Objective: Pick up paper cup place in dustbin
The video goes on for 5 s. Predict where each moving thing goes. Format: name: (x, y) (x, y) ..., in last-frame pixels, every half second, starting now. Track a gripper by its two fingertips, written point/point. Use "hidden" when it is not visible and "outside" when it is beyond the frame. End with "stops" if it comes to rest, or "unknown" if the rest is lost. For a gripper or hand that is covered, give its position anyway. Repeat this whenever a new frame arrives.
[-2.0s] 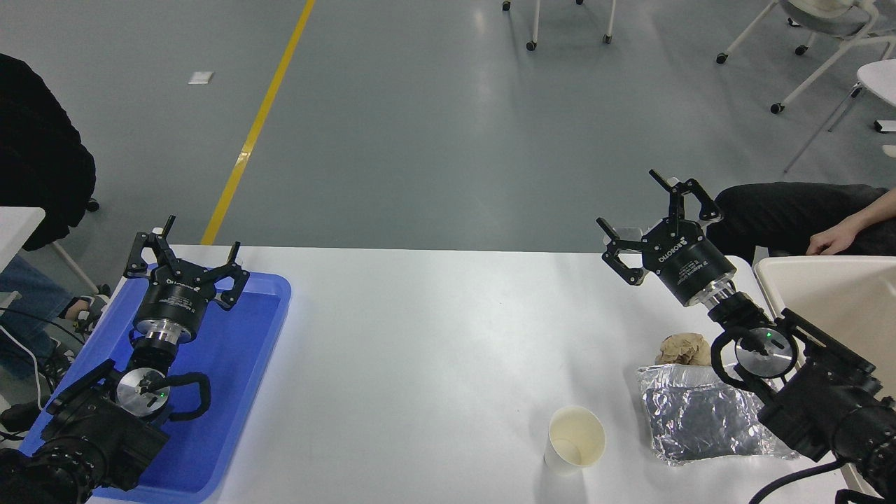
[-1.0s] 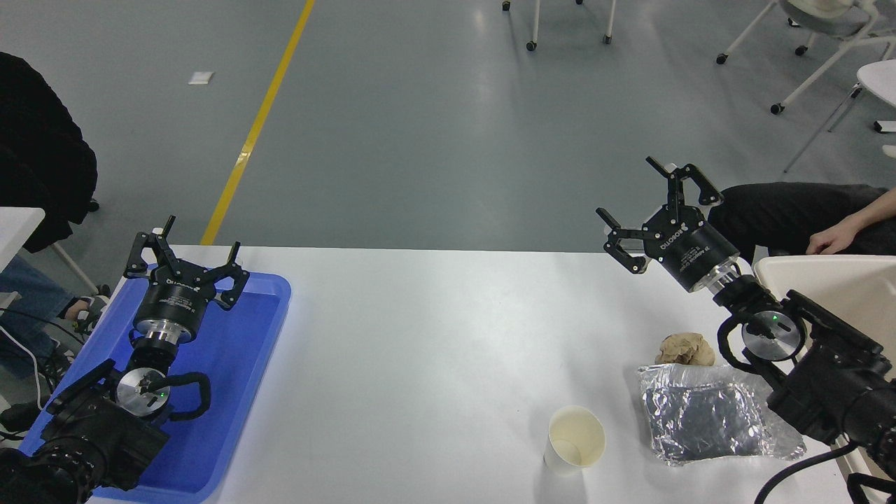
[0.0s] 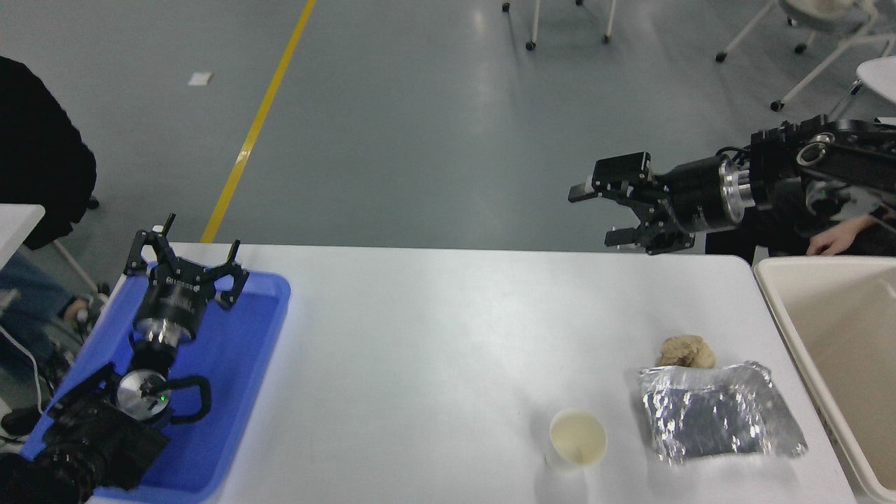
robot's right gripper: (572, 202)/(607, 241) (613, 293)/(672, 288) (680, 317)/(754, 302) (655, 339)/(733, 329) (592, 375)/(660, 364) (565, 397)/(627, 389) (565, 414)/(625, 410) (566, 428)/(623, 426) (579, 443)/(611, 441) (597, 444)/(597, 444) (600, 427)/(600, 427)

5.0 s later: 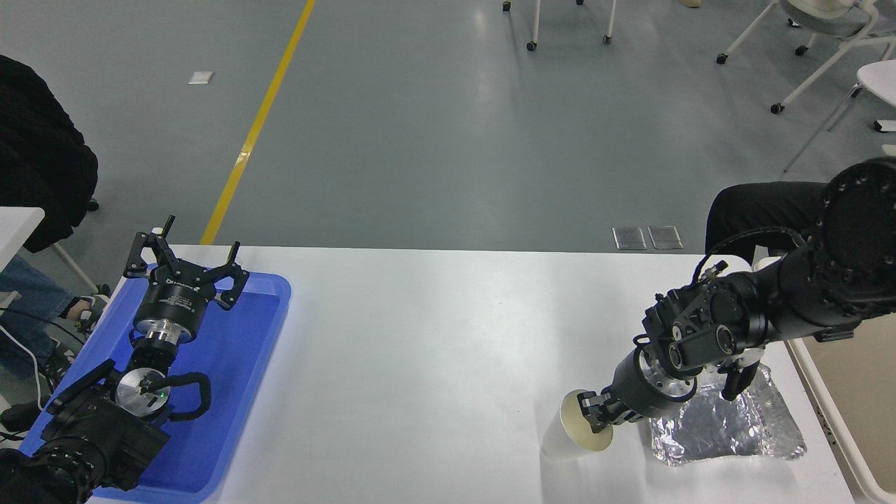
white paper cup: (578, 424) (592, 385) (611, 327) (635, 292) (697, 278) (777, 266) hidden hidden hidden hidden hidden
robot's right gripper: (600, 428)/(600, 428) (615, 391)/(615, 391) (635, 332)/(635, 332) (660, 290)/(660, 290) (714, 282)/(714, 282) (867, 269)/(867, 269) outside outside outside outside (869, 325)/outside

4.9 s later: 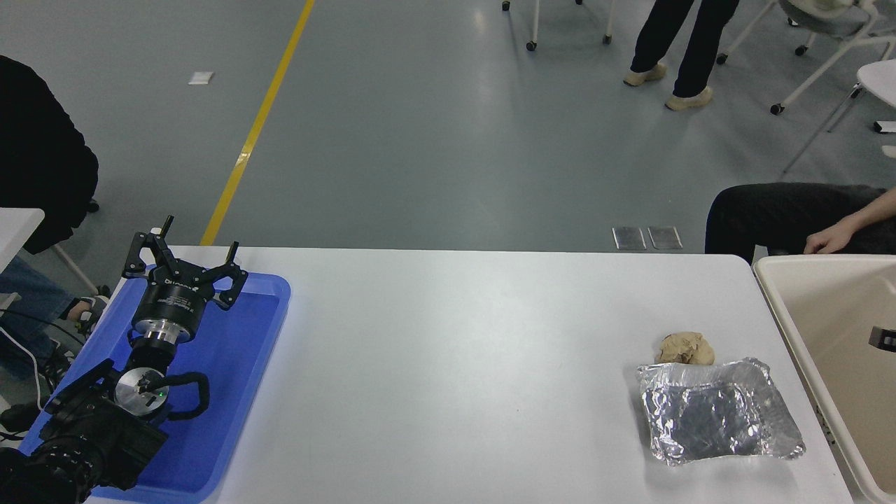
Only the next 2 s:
robot's right gripper: (884, 336)/outside (787, 302)/(852, 305) (693, 301)/(753, 290) (641, 302)/(709, 292) (598, 311)/(671, 299)

